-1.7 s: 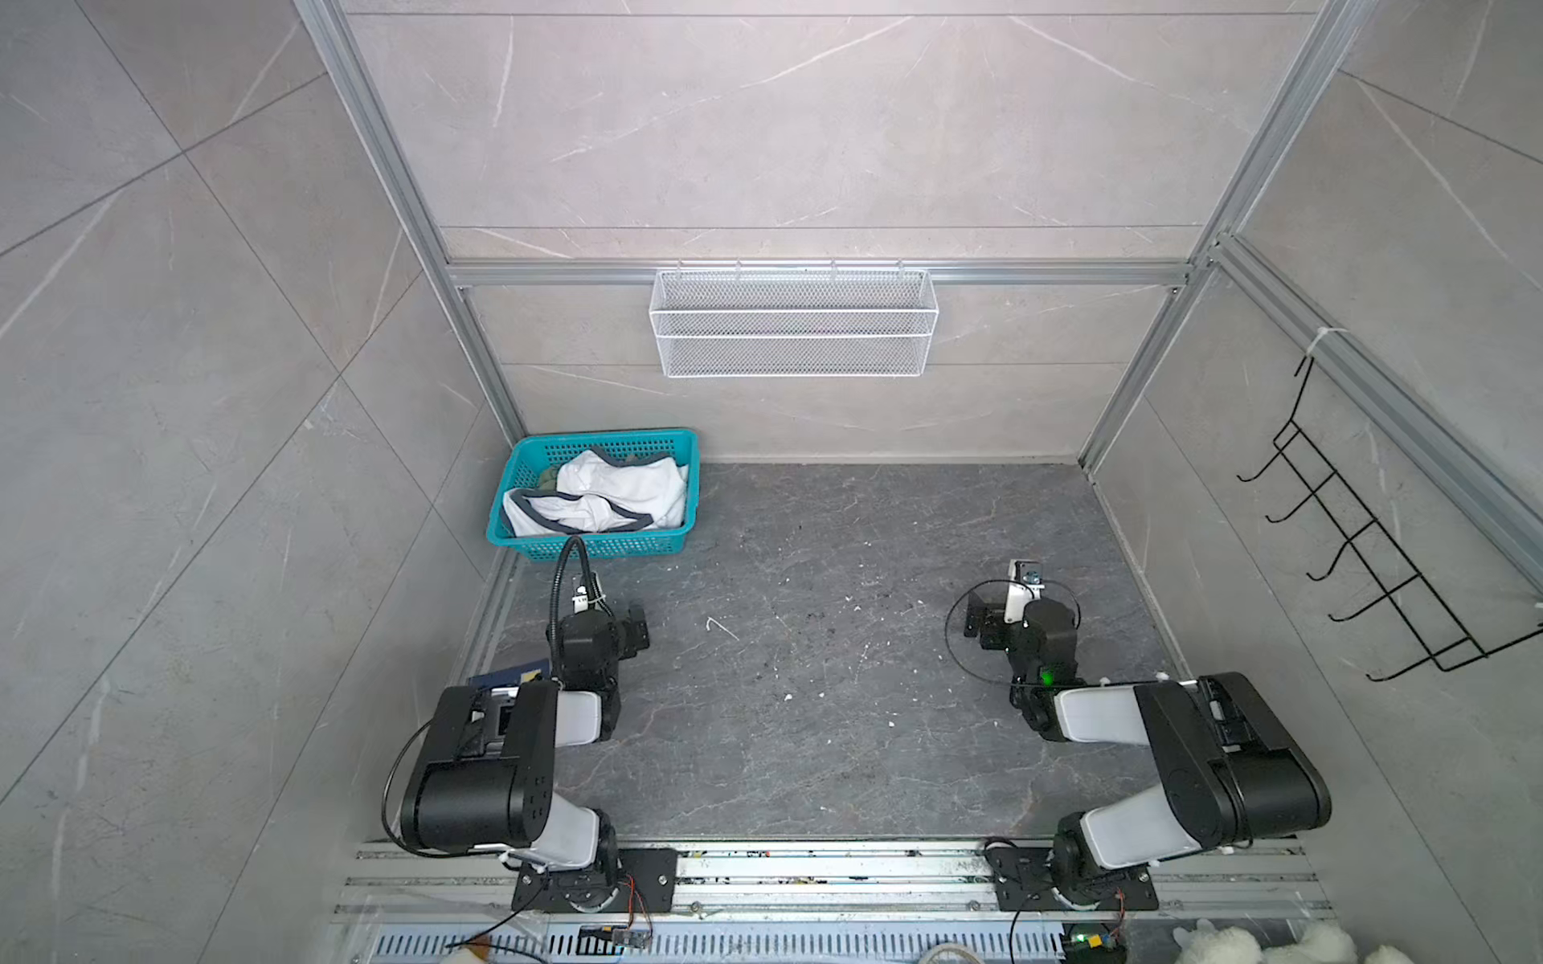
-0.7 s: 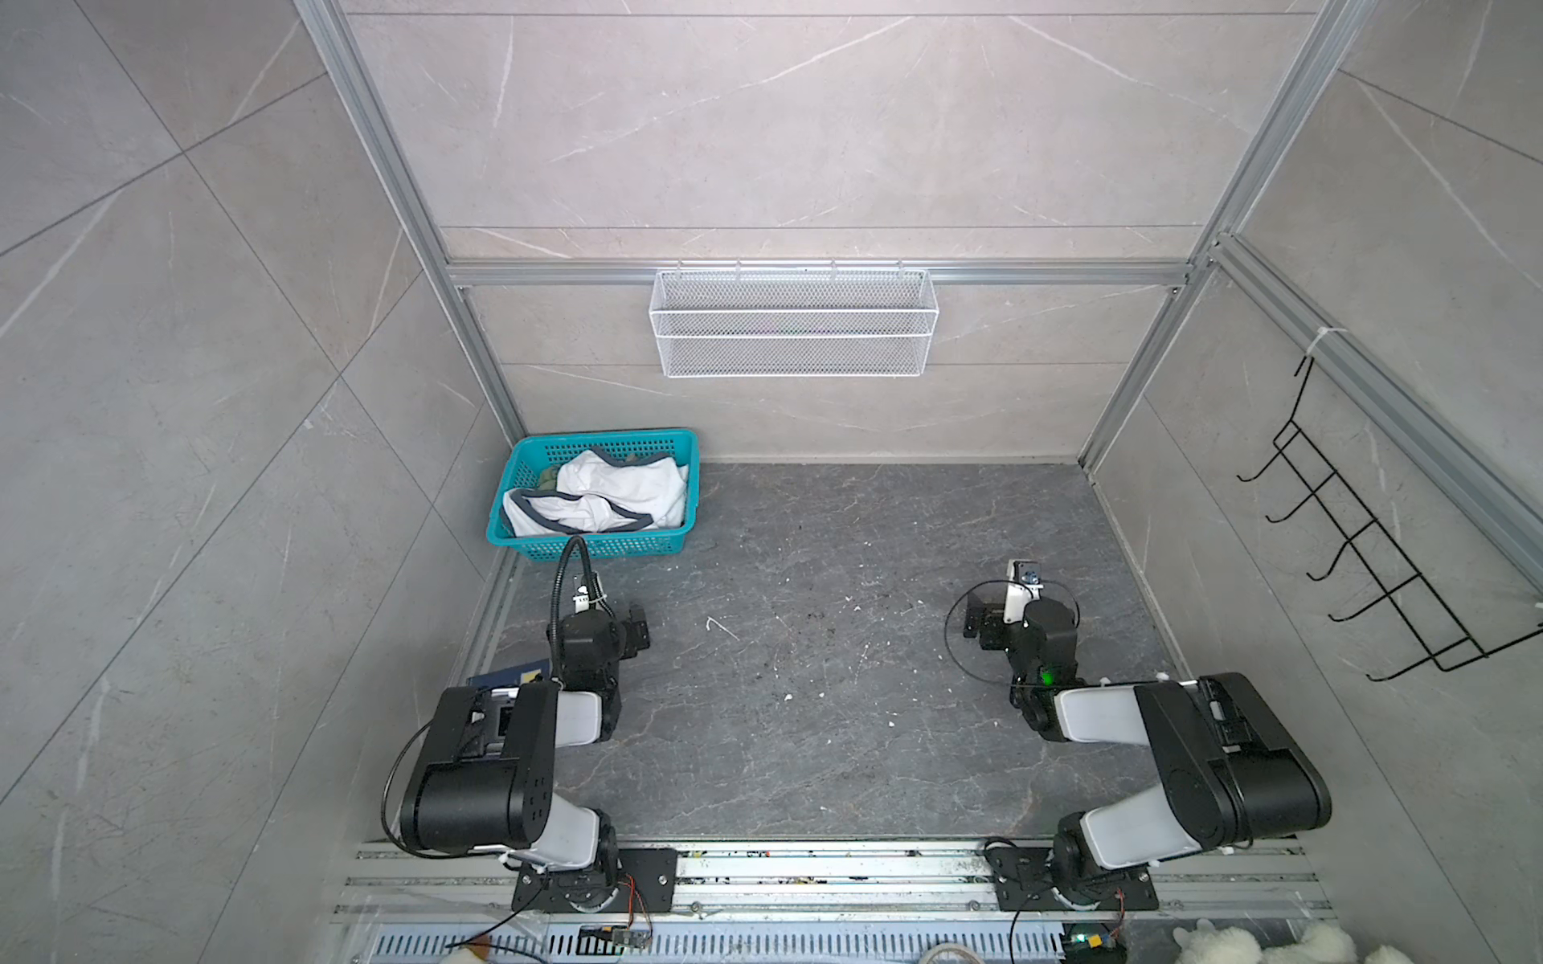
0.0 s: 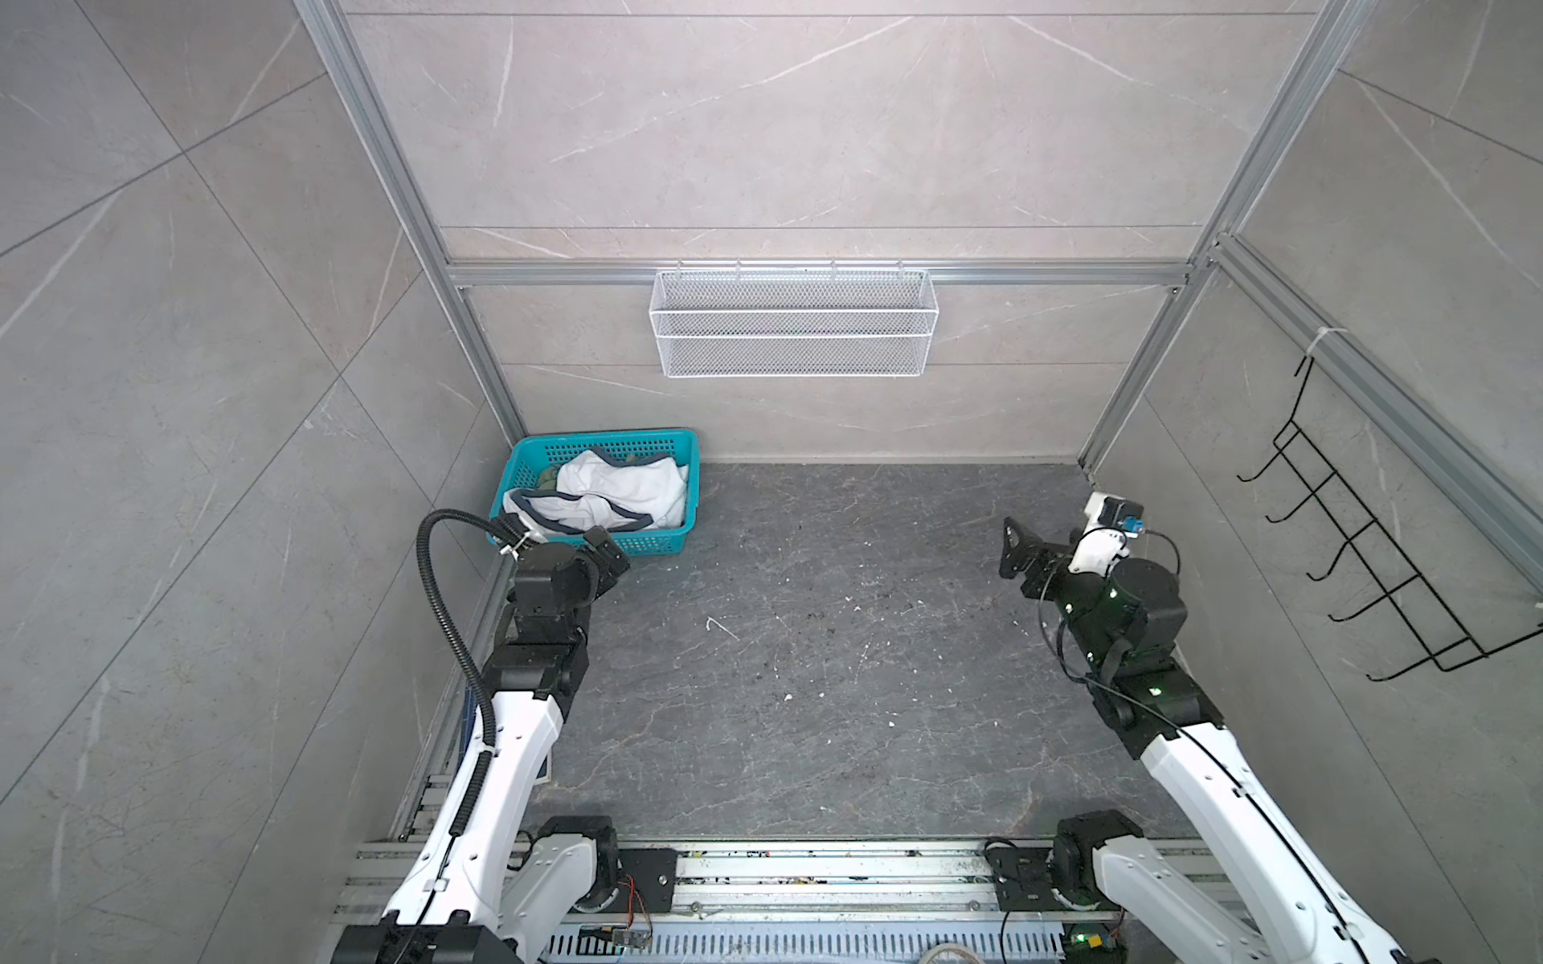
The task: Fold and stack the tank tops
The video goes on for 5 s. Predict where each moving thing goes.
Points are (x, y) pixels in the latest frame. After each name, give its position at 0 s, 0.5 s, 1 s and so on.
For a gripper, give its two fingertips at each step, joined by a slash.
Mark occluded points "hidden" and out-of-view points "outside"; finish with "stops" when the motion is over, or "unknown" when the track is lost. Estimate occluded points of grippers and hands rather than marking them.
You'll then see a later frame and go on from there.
white tank top with navy trim: (600, 494) (600, 494) (600, 494) (605, 486) (616, 465) (645, 445) (748, 483) (830, 571) (832, 643) stops
robot's left gripper: (549, 571)/(600, 531) (561, 528)/(605, 496) (572, 497)/(599, 476) (599, 501)/(600, 500) (585, 423)/(586, 423) (640, 294)/(641, 294) (741, 235)/(742, 235) (804, 461)/(806, 461) (687, 614)/(728, 599) (718, 652)/(756, 631) (751, 657)/(768, 646)
robot's right gripper: (1009, 520)/(1072, 531) (995, 559)/(1052, 576) (987, 581)/(1041, 595) (980, 586)/(1033, 600) (976, 587)/(1028, 601) (976, 596)/(1028, 609) (975, 599)/(1026, 612) (984, 598)/(1037, 611) (952, 610)/(1002, 623) (919, 649)/(964, 664) (912, 658)/(953, 673)

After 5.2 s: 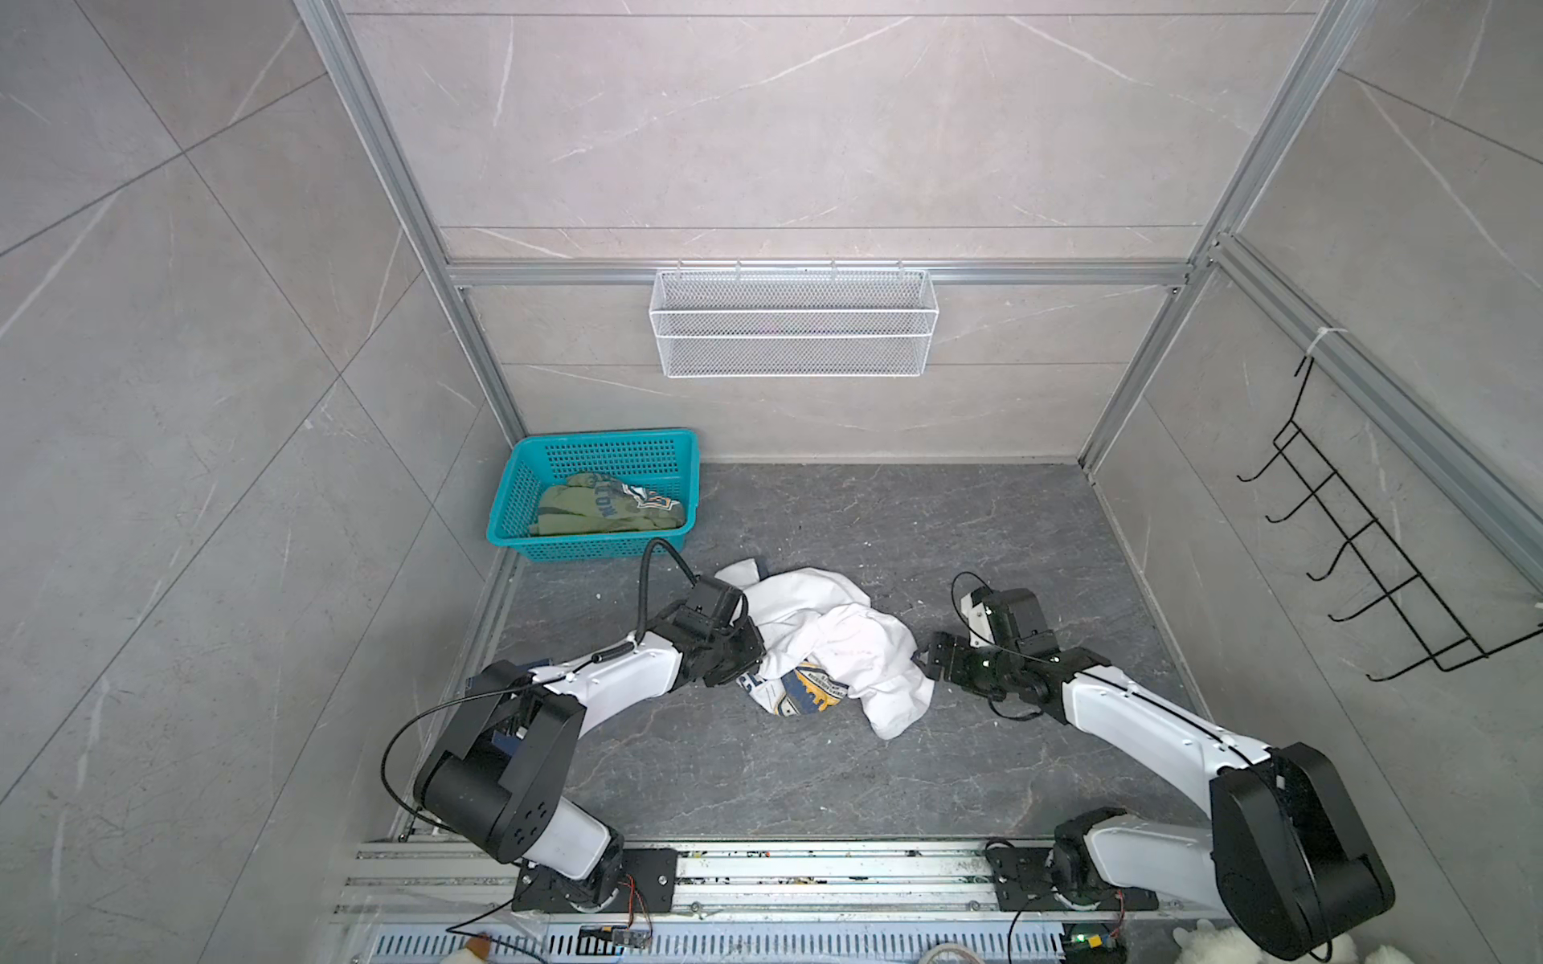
white tank top with navy trim: (832, 643) (832, 643) (828, 645) (791, 651) (776, 656) (778, 655) (784, 650) (792, 646) (811, 647) stops
robot's left gripper: (757, 656)/(764, 651) (748, 673)/(769, 661) (753, 662)/(753, 662) (654, 648)/(655, 648) (634, 707)/(635, 706) (632, 704)/(633, 704) (634, 686)/(635, 685) (641, 587)/(642, 586) (689, 570)/(689, 570) (690, 691)/(719, 679) (620, 729)/(651, 697)
robot's right gripper: (914, 658)/(955, 672) (916, 656)/(958, 671) (916, 655)/(957, 669) (907, 645)/(945, 657) (874, 669)/(907, 682) (864, 658)/(879, 665) (887, 649)/(888, 649) (942, 572)/(943, 572) (1016, 548)/(1017, 548) (1046, 626)/(1048, 626) (1065, 628)/(1067, 629)

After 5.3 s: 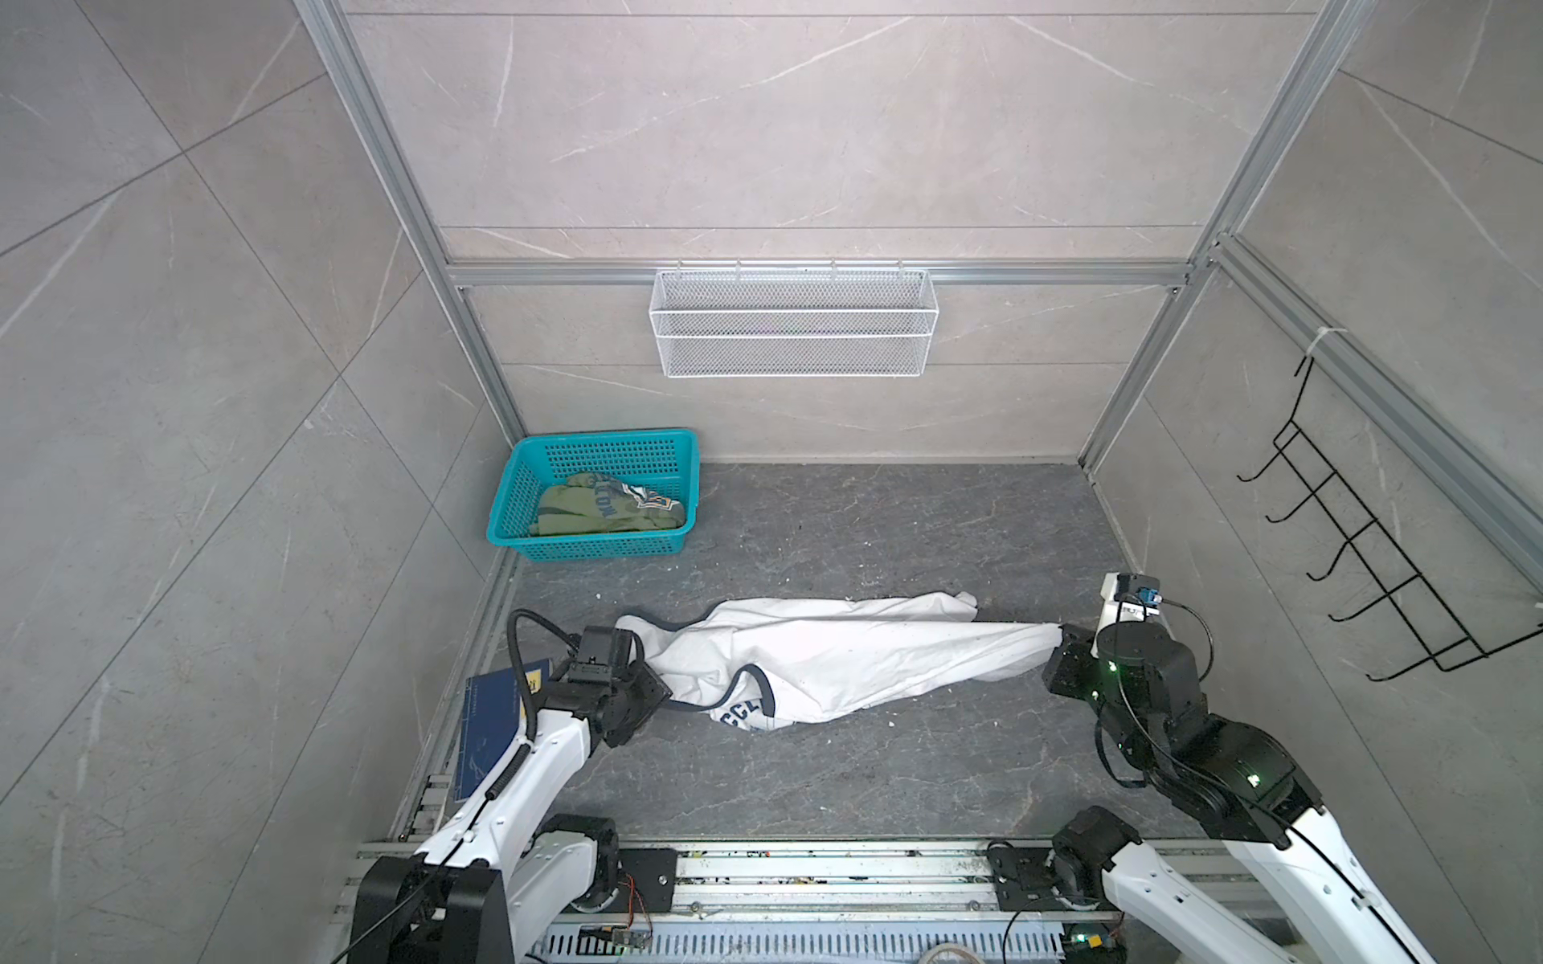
white tank top with navy trim: (815, 653) (815, 653) (815, 653) (829, 633) (863, 612) (910, 633) (926, 515) (909, 528) (878, 624) (878, 649) (878, 651)
robot's left gripper: (639, 711)/(662, 686) (640, 717)/(661, 694) (647, 709)/(654, 701) (641, 664)/(642, 663) (567, 508)/(569, 507) (610, 487)/(611, 486) (653, 368)/(654, 367) (687, 540)/(687, 540) (658, 653)/(661, 651) (619, 663)/(645, 640) (793, 563)/(825, 556)
robot's right gripper: (1065, 628)/(1067, 628) (1061, 626)/(1063, 627) (1061, 624)/(1063, 624) (1071, 618)/(1073, 619) (1217, 559)/(1219, 560) (1198, 509)/(1200, 509) (1179, 347)/(1181, 348) (1110, 549)/(1111, 549) (1133, 645)/(1135, 646) (1135, 646)/(1205, 705) (990, 593)/(1053, 618)

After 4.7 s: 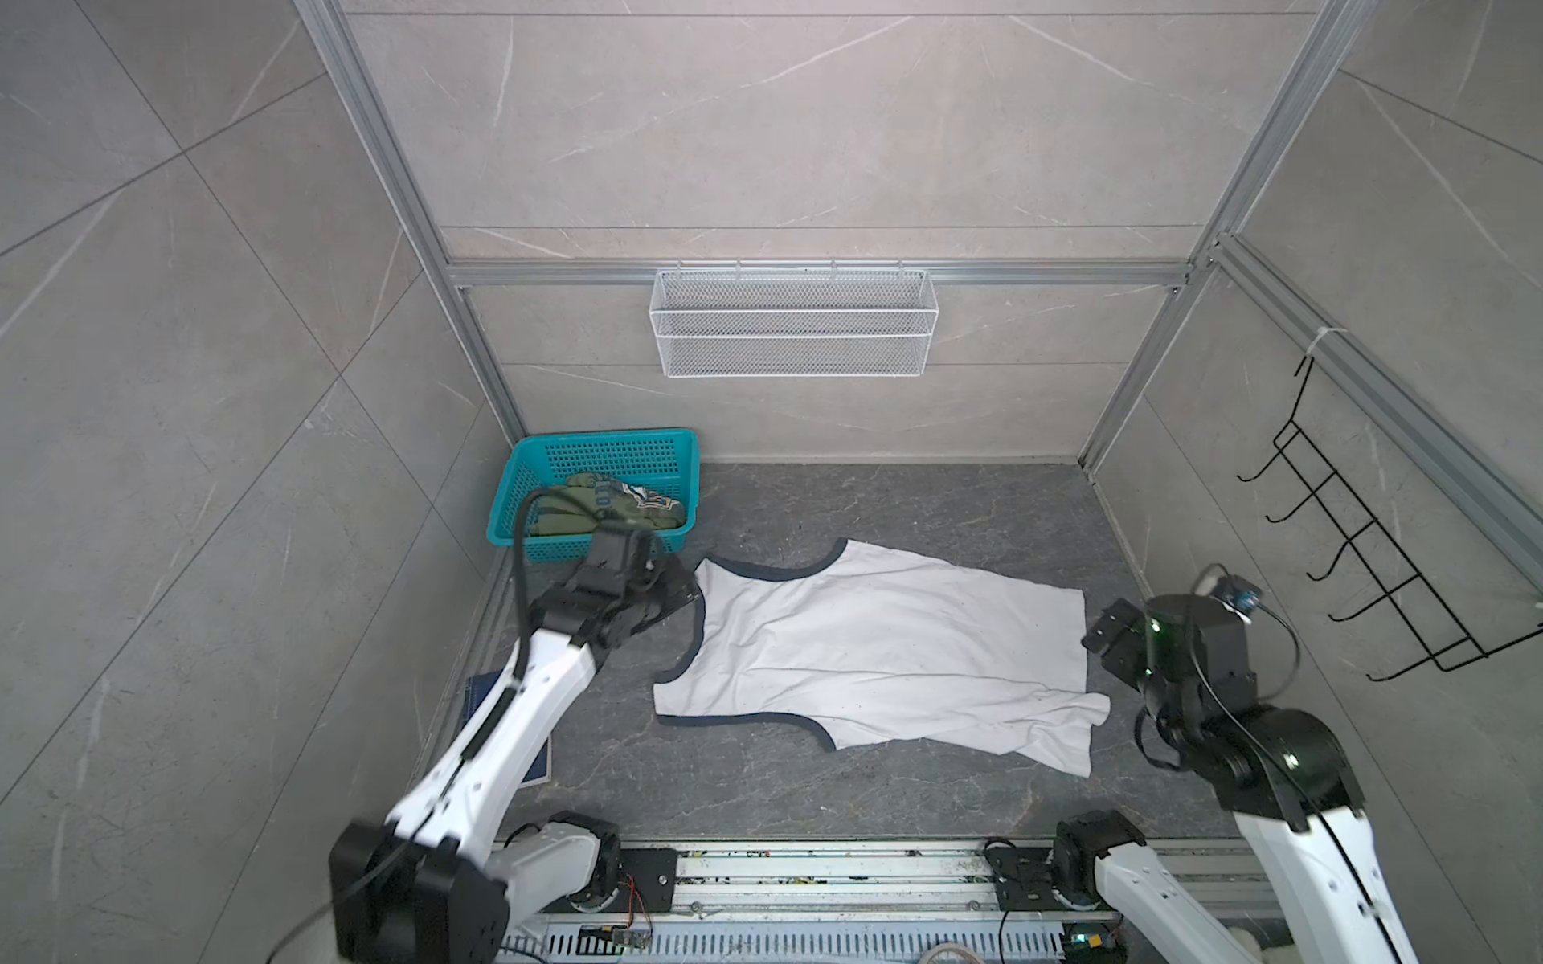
white tank top with navy trim: (878, 651) (878, 651) (876, 644) (872, 617) (865, 595) stops
robot's left gripper: (674, 589)/(704, 571) (817, 575)/(850, 569) (825, 577)/(858, 573) (800, 541)/(831, 532) (800, 552)/(837, 546) (808, 638)/(849, 645) (829, 671)/(860, 682) (824, 680)/(850, 688) (829, 683)/(841, 687) stops
robot's right gripper: (1099, 608)/(1173, 654) (974, 595)/(1033, 618) (974, 603)/(1026, 630) (952, 542)/(999, 566) (945, 505)/(992, 524) (974, 573)/(1026, 597) (1022, 593)/(1074, 625) (1030, 603)/(1078, 637) (1032, 597)/(1068, 624) stops

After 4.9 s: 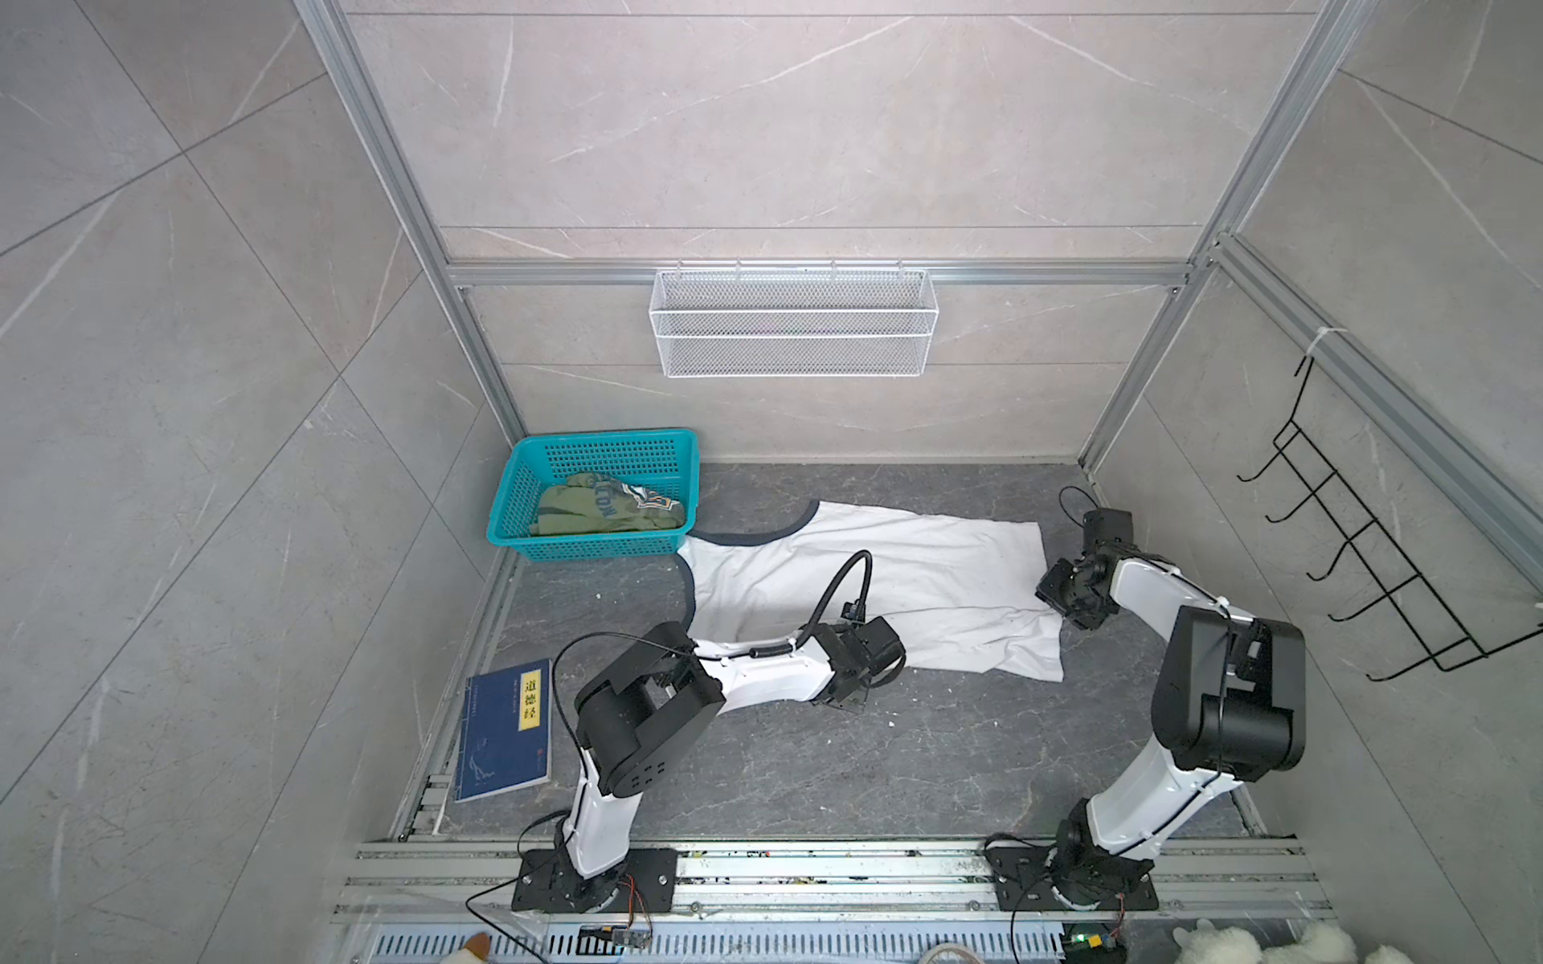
white tank top with navy trim: (863, 595) (863, 595) (867, 599) (868, 627) (869, 641) (870, 646) (870, 639) stops
robot's left gripper: (832, 682)/(835, 683) (833, 682)/(835, 683) (821, 683)/(824, 684) (792, 740)/(796, 741) (770, 681)/(809, 687) (760, 652)/(796, 652) (758, 665)/(798, 662) (819, 646)/(860, 646) (835, 568)/(872, 568) (819, 553)/(855, 552) (818, 561)/(857, 560)
robot's right gripper: (1042, 595)/(1064, 611) (1053, 610)/(1054, 610) (1071, 621)/(1072, 622) (1070, 696)/(1071, 697) (1058, 650)/(1098, 697) (974, 686)/(1017, 724) (986, 657)/(1027, 699) (1003, 622)/(1046, 661) (979, 640)/(1022, 677) (992, 663)/(1032, 711) (1002, 611)/(1049, 653)

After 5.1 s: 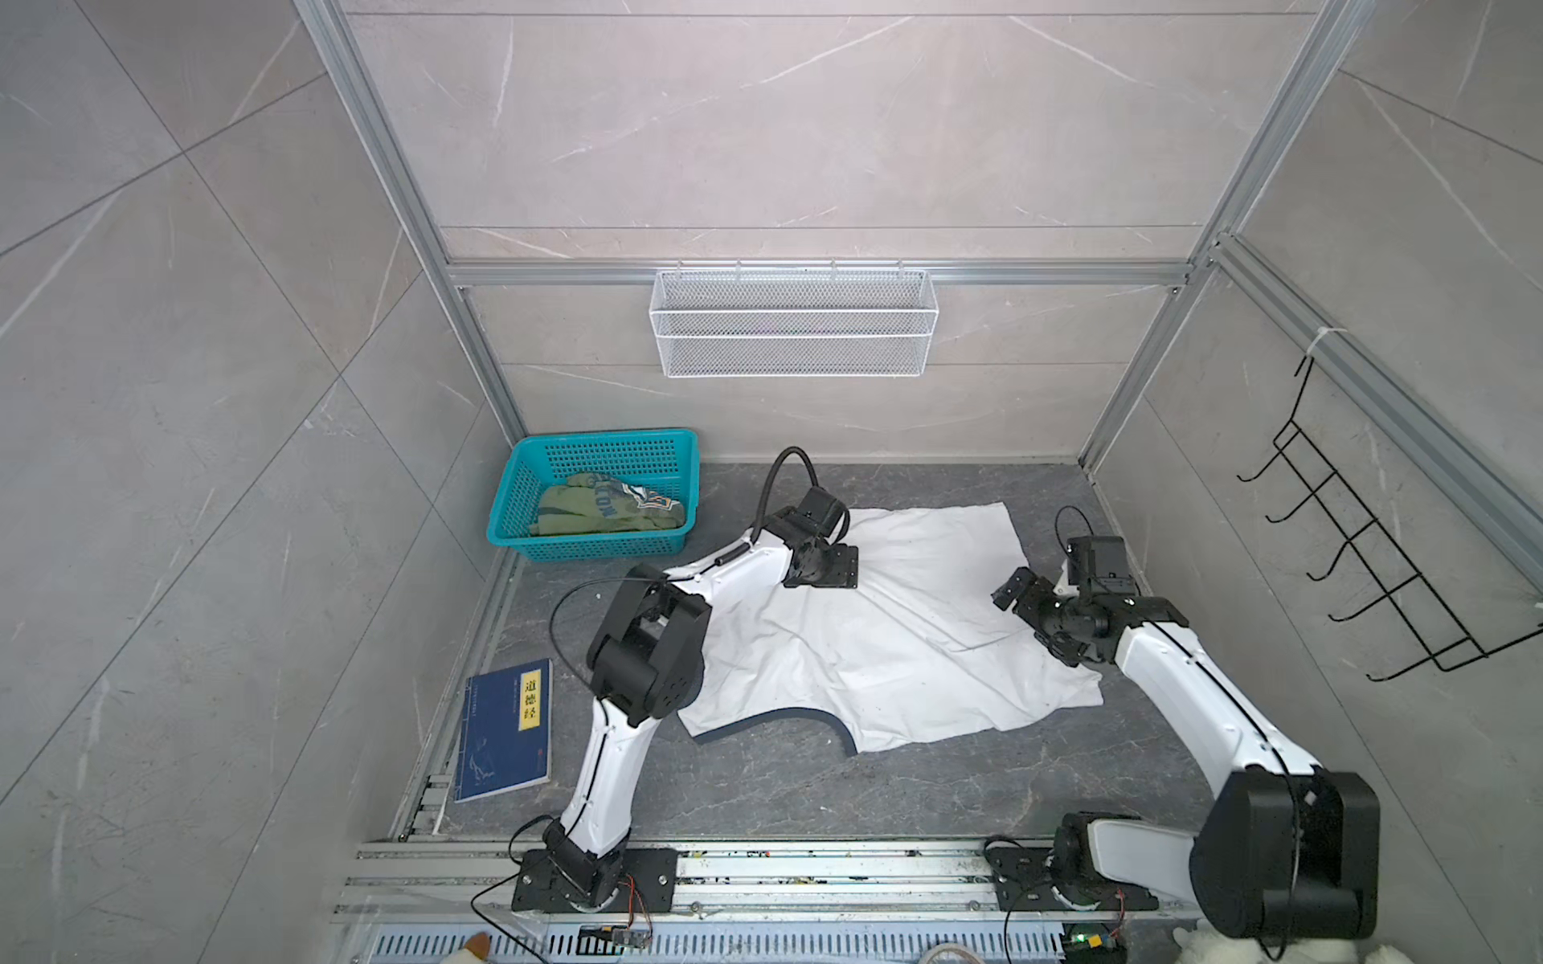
robot's left gripper: (818, 574)/(860, 574) (826, 701)/(871, 710) (791, 715)/(837, 719) (843, 654)/(889, 659) (805, 656)/(849, 657) (799, 664)/(842, 670) (840, 737)/(872, 767) (842, 748)/(856, 761) (840, 740)/(841, 741) (841, 747)/(844, 750) (822, 757)/(847, 786)
robot's right gripper: (994, 594)/(1040, 633) (971, 586)/(1014, 620) (994, 579)/(1036, 615) (1015, 608)/(1065, 646) (1028, 641)/(1067, 689) (1048, 657)/(1090, 709) (1071, 675)/(1109, 726) (1068, 688)/(1091, 723) (1091, 688)/(1093, 690) (1102, 694)/(1104, 697) (1093, 703)/(1113, 737)

